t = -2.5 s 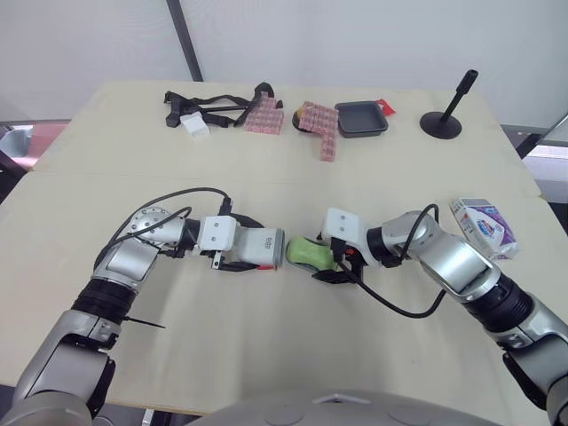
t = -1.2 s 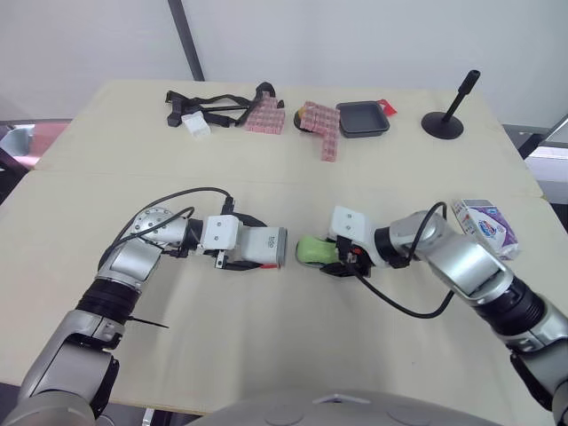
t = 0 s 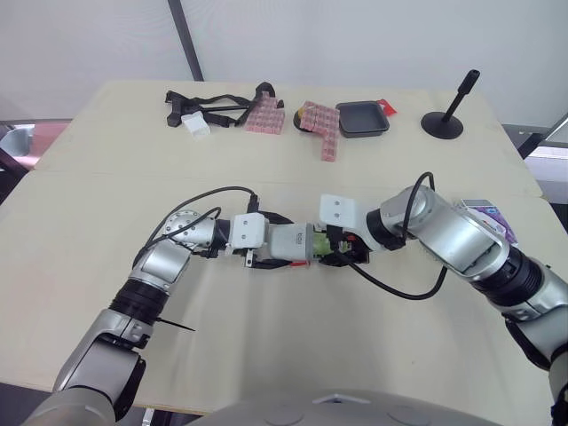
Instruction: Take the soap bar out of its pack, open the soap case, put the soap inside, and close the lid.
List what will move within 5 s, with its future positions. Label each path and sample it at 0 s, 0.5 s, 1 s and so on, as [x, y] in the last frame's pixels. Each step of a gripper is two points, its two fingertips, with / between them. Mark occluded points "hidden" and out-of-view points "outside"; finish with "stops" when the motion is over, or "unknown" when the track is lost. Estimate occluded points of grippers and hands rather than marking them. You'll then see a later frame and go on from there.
green soap bar: [318, 243] [309, 242] [308, 241] [307, 241] [306, 239] [308, 238] [313, 237] [318, 236] [324, 235] [328, 235] [328, 236]
grey soap case body with red tab: [289, 242] [297, 242] [300, 241] [299, 241] [299, 239] [301, 238] [306, 237] [312, 237] [317, 236] [321, 236] [322, 237]
left gripper: [295, 223]/[292, 262] [304, 224]/[301, 263] [304, 222]/[302, 261] [304, 222]/[302, 261] [303, 221]/[301, 260] [305, 219]/[304, 258] [310, 217]/[309, 257] [316, 216]/[314, 257] [321, 215]/[320, 257] stops
right gripper: [321, 232]/[319, 261] [323, 231]/[320, 265] [344, 229]/[341, 254] [340, 239]/[338, 250] [332, 243]/[331, 247] [349, 242]/[346, 253] [355, 244]/[350, 256] [344, 246]/[340, 255] [333, 248]/[329, 253] [328, 252]/[321, 247] [325, 251]/[318, 248]

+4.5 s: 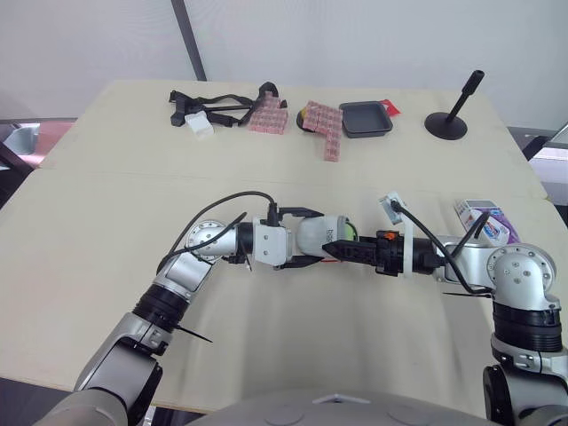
green soap bar: [328, 235] [328, 236] [328, 235] [328, 234] [331, 237] [353, 233] [376, 234] [378, 236] [370, 236] stops
grey soap case body with red tab: [321, 236] [322, 237] [321, 236] [321, 235] [324, 238] [346, 235] [371, 236] [375, 238] [366, 237] stops
left gripper: [324, 215]/[323, 257] [325, 216]/[324, 258] [324, 214]/[323, 257] [325, 213]/[325, 258] [314, 212]/[314, 257] [312, 207]/[315, 249] [334, 209]/[340, 251] [349, 212]/[355, 255] [354, 212]/[360, 255] [357, 216]/[362, 254] [357, 222]/[361, 252]
right gripper: [328, 252]/[321, 247] [325, 251]/[318, 248] [324, 249]/[318, 247] [324, 248]/[318, 247] [327, 251]/[322, 250] [351, 240]/[347, 252] [373, 234]/[370, 254] [374, 236]/[372, 255] [369, 235]/[368, 255] stops

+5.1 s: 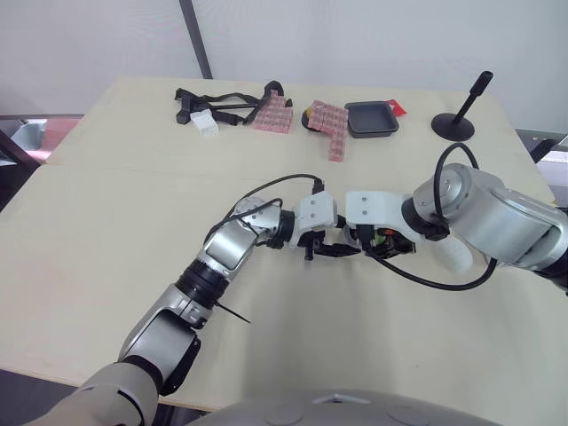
green soap bar: [367, 234] [367, 234] [367, 234] [360, 237] [336, 241] [324, 250] [324, 256] [327, 259] [329, 262] stops
grey soap case body with red tab: [364, 236] [364, 236] [364, 236] [359, 239] [334, 244] [323, 253] [323, 259] [326, 261] [328, 264] stops
left gripper: [357, 223]/[361, 251] [357, 223]/[361, 250] [357, 222]/[361, 249] [353, 225]/[357, 252] [329, 230]/[333, 256] [317, 239]/[321, 265] [317, 244]/[321, 272] [319, 247]/[323, 274] [321, 249]/[324, 277] stops
right gripper: [367, 234]/[365, 255] [367, 234]/[365, 255] [367, 233]/[365, 255] [362, 227]/[360, 269] [358, 229]/[349, 268] [374, 239]/[359, 277] [410, 245]/[391, 280] [452, 245]/[428, 274] [494, 246]/[465, 268] [488, 243]/[461, 265] [470, 238]/[446, 262]

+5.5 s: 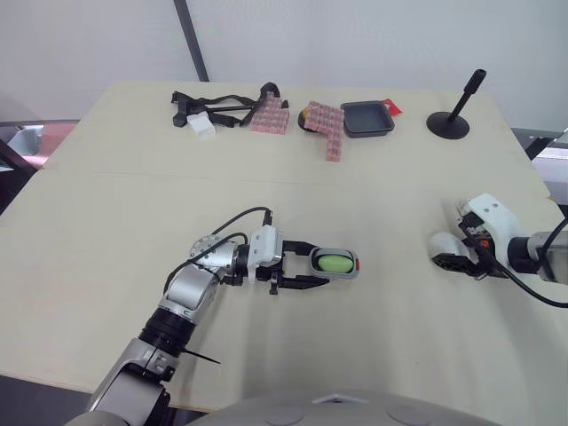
grey soap case body with red tab: [334, 267] [335, 268] [337, 266] [337, 265] [336, 264] [337, 262] [340, 259] [341, 258] [340, 258] [339, 258] [335, 259]
white soap case lid: [449, 250] [449, 250] [448, 250] [447, 249] [436, 230] [406, 217] [357, 234] [342, 244] [340, 247] [338, 247] [335, 247]
left gripper: [326, 251]/[330, 280] [327, 252]/[331, 281] [329, 249]/[333, 278] [329, 249]/[334, 278] [329, 248]/[333, 277] [330, 246]/[334, 274] [334, 243]/[337, 270] [334, 242]/[337, 270] [334, 242]/[337, 268] [333, 242]/[336, 268] [329, 243]/[333, 267]
right gripper: [453, 234]/[432, 259] [451, 234]/[430, 258] [450, 235]/[431, 257] [451, 237]/[434, 253] [440, 217]/[426, 236] [408, 203]/[399, 229] [356, 217]/[355, 248] [340, 226]/[340, 257] [338, 230]/[338, 259] [336, 230]/[336, 259] [332, 230]/[332, 259]

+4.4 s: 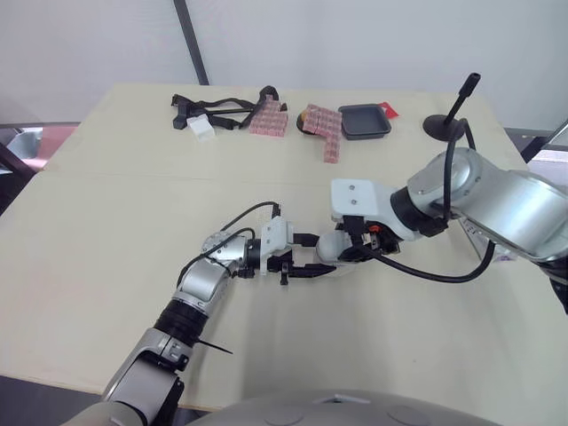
right gripper: [337, 230]/[337, 259] [332, 230]/[332, 259] [332, 229]/[331, 259] [331, 229]/[330, 259] [329, 230]/[329, 259] [330, 229]/[329, 259] [338, 236]/[339, 278] [352, 239]/[351, 286] [367, 255]/[363, 295] [387, 265]/[384, 285] [399, 243]/[398, 247]

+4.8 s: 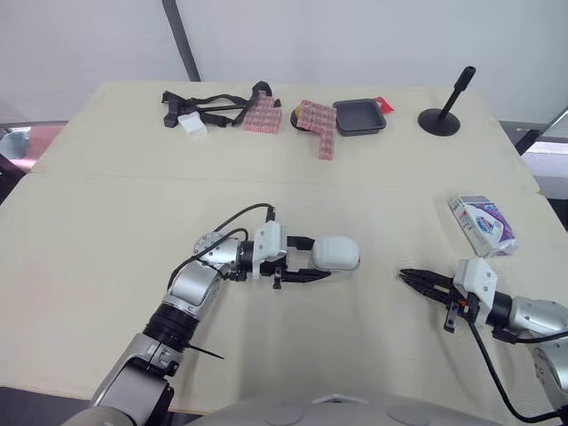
green soap bar: [335, 262] [336, 262] [337, 262] [336, 262] [334, 261] [333, 261] [331, 260] [329, 258] [325, 260] [319, 265] [311, 274]
grey soap case body with red tab: [335, 264] [336, 264] [337, 264] [336, 264] [334, 263] [333, 263] [331, 262] [329, 261] [324, 266] [318, 274] [311, 283]
white soap case lid: [335, 252] [336, 252] [338, 252] [336, 253] [334, 253] [333, 252] [332, 251] [330, 248] [326, 246] [321, 246] [312, 248]
left gripper: [328, 246]/[332, 273] [329, 246]/[332, 273] [331, 246]/[334, 274] [329, 246]/[333, 274] [328, 246]/[331, 273] [326, 246]/[330, 273] [325, 245]/[329, 271] [323, 244]/[327, 270] [320, 248]/[323, 271] [316, 256]/[319, 273] [311, 269]/[315, 271]
right gripper: [400, 271]/[399, 276] [388, 215]/[387, 219] [341, 222]/[341, 226] [332, 242]/[332, 245] [330, 243]/[330, 247] [329, 244]/[329, 248] [346, 231]/[343, 246] [366, 243]/[361, 283] [371, 256]/[367, 308] [372, 254]/[367, 305] [367, 250]/[362, 302]

